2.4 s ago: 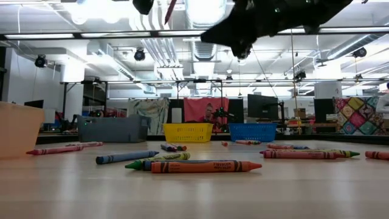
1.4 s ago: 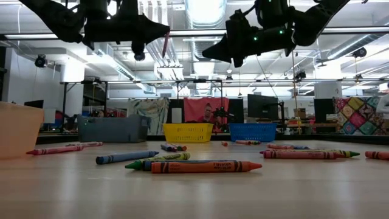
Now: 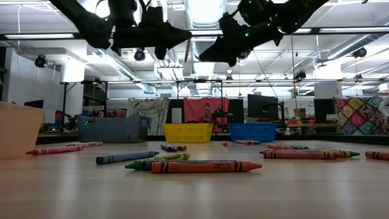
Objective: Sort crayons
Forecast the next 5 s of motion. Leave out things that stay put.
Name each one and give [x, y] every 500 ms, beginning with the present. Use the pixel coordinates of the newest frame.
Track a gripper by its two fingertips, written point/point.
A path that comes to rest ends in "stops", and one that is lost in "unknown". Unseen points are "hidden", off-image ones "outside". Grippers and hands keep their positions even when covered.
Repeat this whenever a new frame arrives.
red crayon: [188, 48] [193, 45] [195, 49] [197, 53] [208, 68] [237, 104] hidden hidden hidden hidden hidden
robot's left gripper: [190, 34]/[190, 34] [194, 30]/[194, 30] [196, 34]/[196, 34] [196, 36]/[196, 35] [192, 45]/[194, 39] [192, 46]/[193, 40] [192, 45]/[193, 39] [192, 46]/[193, 40] [194, 55]/[195, 48] [173, 78]/[177, 72] [112, 105]/[117, 103]
robot's right gripper: [201, 58]/[202, 59] [195, 54]/[198, 58] [189, 59]/[191, 62] [190, 60]/[191, 60] [203, 75]/[203, 76] [248, 109]/[248, 109] [253, 123]/[253, 123] [251, 123]/[253, 122] [247, 107]/[249, 107] [254, 102]/[255, 102] [252, 92]/[253, 92]

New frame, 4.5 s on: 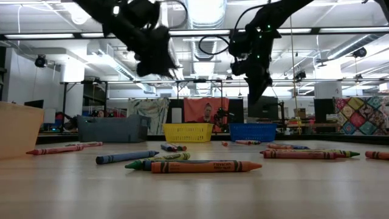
green crayon: [82, 144] [82, 144] [82, 144] [82, 144] [82, 144] [79, 144] [86, 135] [117, 108] [156, 80] [175, 75] [178, 95]
robot's left gripper: [173, 78]/[177, 72] [112, 105]/[117, 103] [84, 128]/[90, 128] [87, 137]/[93, 139] [86, 143]/[92, 146] [91, 145]/[92, 146] [98, 139]/[98, 139] [129, 106]/[129, 106] [166, 73]/[166, 73] [184, 59]/[184, 59] [193, 88]/[193, 88]
robot's right gripper: [254, 102]/[255, 102] [252, 92]/[253, 92] [249, 91]/[250, 92] [248, 91]/[249, 91] [247, 91]/[248, 91] [245, 90]/[246, 91] [245, 90]/[246, 91] [250, 92]/[251, 93] [258, 89]/[259, 90] [259, 67]/[259, 68] [259, 66]/[259, 67]

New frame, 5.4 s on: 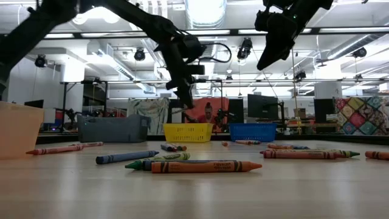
green crayon: [179, 111] [184, 122] hidden hidden hidden hidden hidden hidden hidden hidden hidden
robot's left gripper: [191, 106]/[191, 106] [193, 118]/[193, 118] [193, 122]/[193, 122] [190, 105]/[190, 105] [176, 67]/[175, 65] [148, 64]/[148, 63] [113, 78]/[114, 76] [87, 100]/[89, 99] [88, 108]/[89, 108] [103, 115]/[107, 113] [80, 132]/[85, 133]
robot's right gripper: [259, 67]/[259, 69] [259, 68]/[259, 69] [259, 68]/[259, 69] [259, 70]/[259, 71] [258, 71]/[258, 72] [254, 69]/[255, 70] [246, 63]/[247, 64] [243, 59]/[244, 61] [243, 59]/[244, 61] [244, 60]/[245, 61] [249, 64]/[250, 66]

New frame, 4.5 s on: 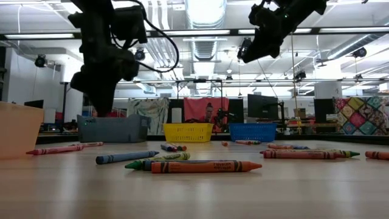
pinkish red crayon: [55, 150] [55, 150] [55, 150] [54, 150] [63, 150] [101, 130] [177, 86] [218, 71] [219, 58] [221, 52] [223, 56]
robot's left gripper: [103, 115]/[107, 113] [80, 132]/[85, 133] [71, 145]/[75, 147] [76, 150]/[79, 151] [94, 148]/[94, 148] [125, 123]/[125, 123] [189, 74]/[189, 74] [221, 54]/[221, 54] [217, 40]/[217, 40] [218, 34]/[218, 34] [217, 36]/[218, 34]
robot's right gripper: [244, 60]/[245, 61] [249, 64]/[250, 66] [249, 64]/[250, 66] [249, 64]/[250, 66] [249, 65]/[250, 66] [255, 69]/[256, 70] [260, 71]/[260, 73] [238, 71]/[238, 72] [229, 55]/[230, 59] [217, 51]/[217, 55] [217, 54]/[217, 54]

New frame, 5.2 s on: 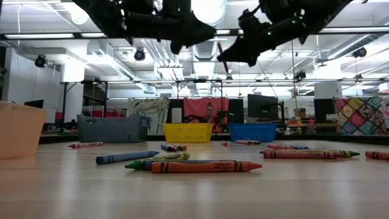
pinkish red crayon: [223, 58] [241, 101] [246, 123] hidden hidden hidden hidden hidden hidden hidden hidden
orange crayon: [224, 144] [224, 144] [224, 144] [224, 144] [224, 144] [224, 144] [224, 144] [230, 143] [233, 143] [232, 142] [211, 123]
robot's left gripper: [213, 34]/[215, 30] [188, 20]/[190, 13] [180, 17]/[182, 9] [181, 20]/[182, 12] [155, 22]/[156, 14] [139, 20]/[139, 11] [138, 22]/[138, 14] [138, 22]/[138, 14] [138, 22]/[138, 14] [139, 21]/[139, 12] [134, 6]/outside
robot's right gripper: [220, 60]/[220, 61] [241, 104]/[241, 104] [249, 121]/[249, 121] [248, 118]/[249, 118] [241, 109]/[244, 109] [227, 108]/[231, 109] [226, 130]/[233, 129] [225, 141]/[231, 141] [224, 143]/[229, 142] [225, 147]/[225, 147] [205, 121]/[205, 121]

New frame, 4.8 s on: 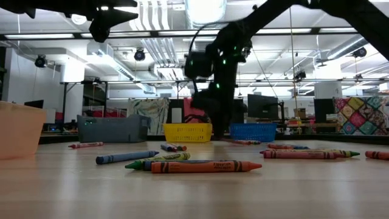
orange crayon: [232, 141] [169, 88] [106, 35] [52, 4] [27, 4] hidden hidden hidden hidden hidden hidden
robot's left gripper: [137, 15]/[137, 6] outside outside outside outside outside outside outside outside outside outside
robot's right gripper: [220, 137]/[220, 137] [161, 88]/[161, 88] [99, 8]/[99, 8] outside [23, 6]/[23, 6] outside outside outside outside/[1, 73] [23, 50]/[30, 54] [166, 65]/[165, 67]

